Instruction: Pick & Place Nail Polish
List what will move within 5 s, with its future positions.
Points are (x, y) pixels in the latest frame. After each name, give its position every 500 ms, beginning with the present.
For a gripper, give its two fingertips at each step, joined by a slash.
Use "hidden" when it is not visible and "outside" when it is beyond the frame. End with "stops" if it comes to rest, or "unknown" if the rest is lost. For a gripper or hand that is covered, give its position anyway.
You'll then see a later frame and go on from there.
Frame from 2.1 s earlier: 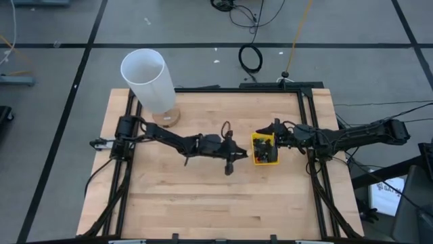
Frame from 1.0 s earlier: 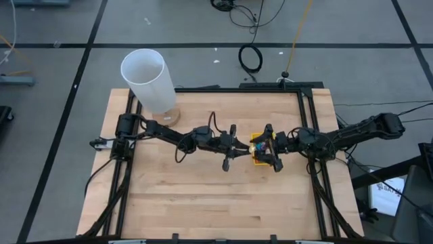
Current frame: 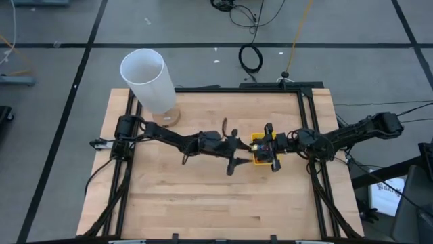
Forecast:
nail polish bottle with white cap: (254, 148) (256, 151) (258, 154) stops
robot's left gripper: (253, 151)/(253, 161) (247, 155)/(247, 171) (246, 153)/(246, 169) (234, 147)/(232, 165) (189, 138)/(188, 155) (175, 139)/(173, 156) stops
robot's right gripper: (250, 151)/(249, 146) (258, 150)/(259, 146) (261, 153)/(262, 148) (267, 167)/(263, 156) (280, 151)/(277, 137) (283, 148)/(281, 134) (274, 151)/(273, 138) stops

